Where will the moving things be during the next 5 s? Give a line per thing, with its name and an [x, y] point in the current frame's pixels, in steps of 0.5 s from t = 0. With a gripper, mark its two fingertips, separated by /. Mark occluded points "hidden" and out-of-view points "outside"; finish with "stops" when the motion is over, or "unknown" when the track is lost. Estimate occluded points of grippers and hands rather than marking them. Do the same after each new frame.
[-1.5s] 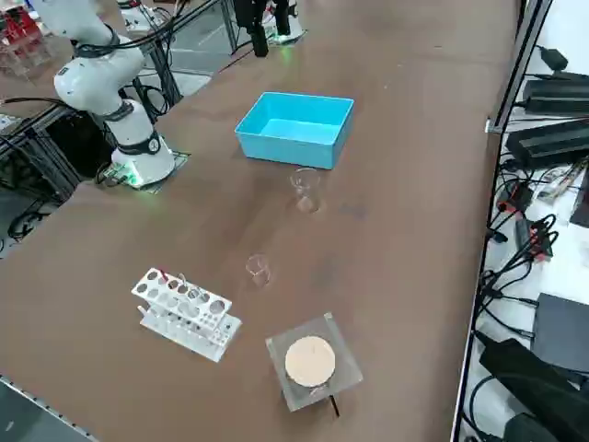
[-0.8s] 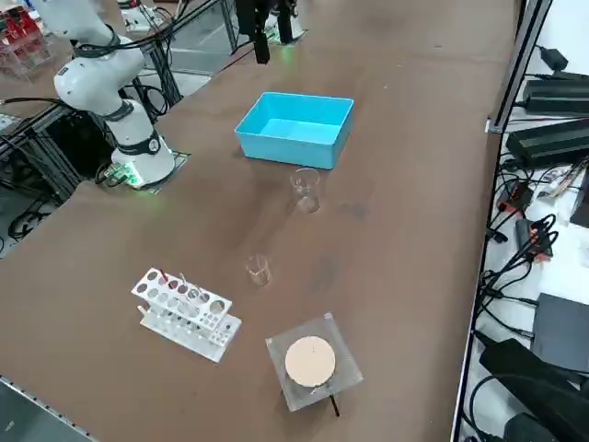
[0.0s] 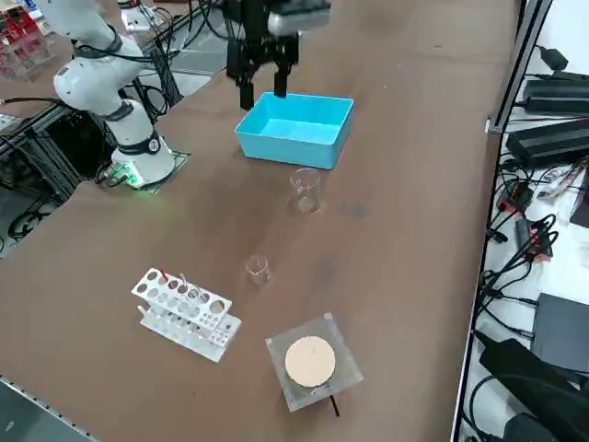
gripper: [246, 110]/[280, 98] [239, 161]/[278, 155] [226, 181]/[267, 184] [216, 202]/[256, 213] [207, 228]/[245, 241] [197, 238]/[231, 252] [189, 248]/[219, 262] [182, 258]/[210, 272] [171, 264]/[198, 279] [173, 269]/[198, 282] [166, 279]/[190, 292]

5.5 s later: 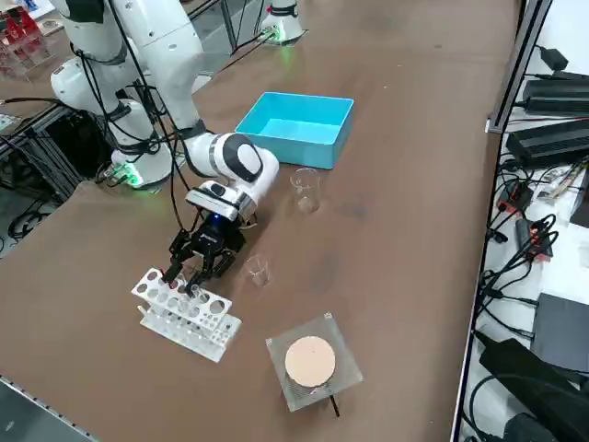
thin clear rod: [189, 295] [187, 295] [186, 295] [184, 295] [183, 294] [181, 293] [178, 283] [172, 265] [188, 244] [227, 221] [265, 199]
gripper: [165, 283]/[186, 294] [166, 287]/[181, 295] [169, 290]/[177, 294] [172, 291]/[173, 292] [171, 291]/[173, 292] [168, 289]/[170, 291] [161, 281]/[164, 282] [150, 265]/[152, 266] [159, 234]/[161, 236] [206, 209]/[208, 211] [253, 197]/[255, 198]

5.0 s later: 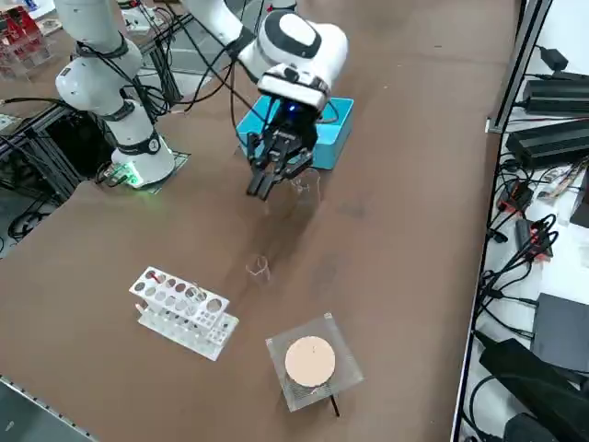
thin clear rod: [265, 199] [287, 180] [300, 168] [303, 162] [303, 171] [303, 181] [303, 187] [303, 191] [303, 195] [302, 199] [302, 203]
gripper: [253, 197]/[255, 198] [284, 167]/[286, 168] [294, 156]/[296, 156] [299, 151]/[301, 151] [299, 163]/[301, 164] [299, 170]/[301, 171] [298, 175]/[300, 176] [298, 180]/[301, 181] [292, 176]/[308, 183] [286, 165]/[313, 179] [275, 155]/[301, 175]

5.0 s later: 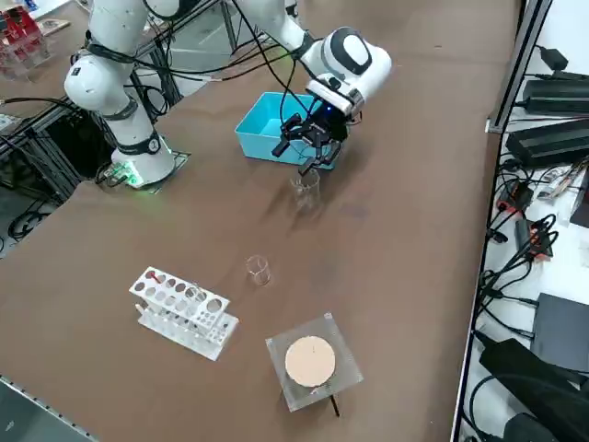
gripper: [275, 155]/[301, 175] [259, 153]/[286, 175] [218, 155]/[248, 177] [185, 175]/[217, 196] [165, 203]/[198, 225] [154, 224]/[186, 243] [144, 246]/[173, 262] [142, 265]/[168, 278] [141, 270]/[165, 282] [142, 273]/[164, 284] [142, 276]/[159, 286]

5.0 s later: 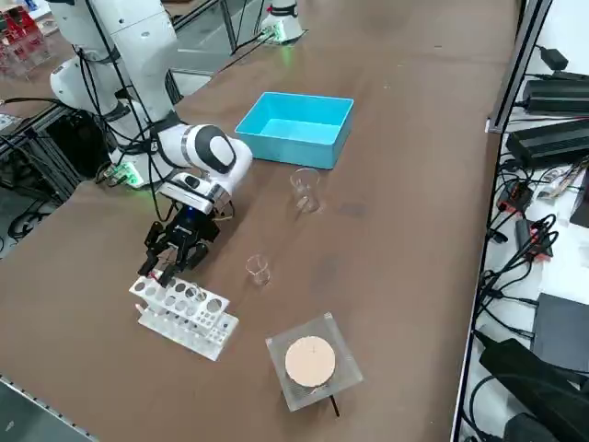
red plastic spoon: [165, 289] [165, 289] [165, 289] [163, 289] [162, 288] [160, 285] [157, 277] [182, 257] [206, 236] [232, 221] [257, 224]
gripper: [142, 276]/[159, 286] [143, 279]/[158, 287] [147, 282]/[153, 285] [148, 283]/[149, 284] [145, 282]/[146, 283] [145, 280]/[146, 280] [143, 271]/[144, 271] [144, 248]/[145, 249] [170, 228]/[171, 228] [223, 209]/[224, 209] [250, 218]/[251, 219]

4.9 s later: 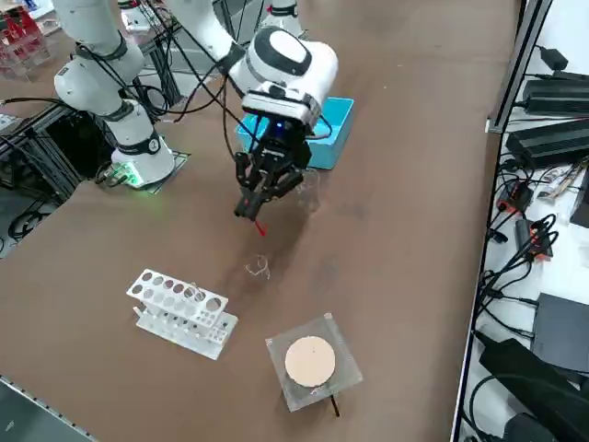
red plastic spoon: [255, 222] [262, 229] [262, 236] [254, 244] [250, 249] [248, 252] [248, 256] [252, 265] [256, 273] [257, 278] [257, 278]
gripper: [244, 216]/[246, 217] [258, 224]/[259, 225] [254, 239]/[255, 239] [243, 246]/[244, 247] [236, 249]/[237, 250] [233, 252]/[234, 253] [235, 255]/[237, 256] [236, 258]/[240, 261] [229, 250]/[253, 264] [228, 226]/[265, 246] [238, 181]/[280, 202]

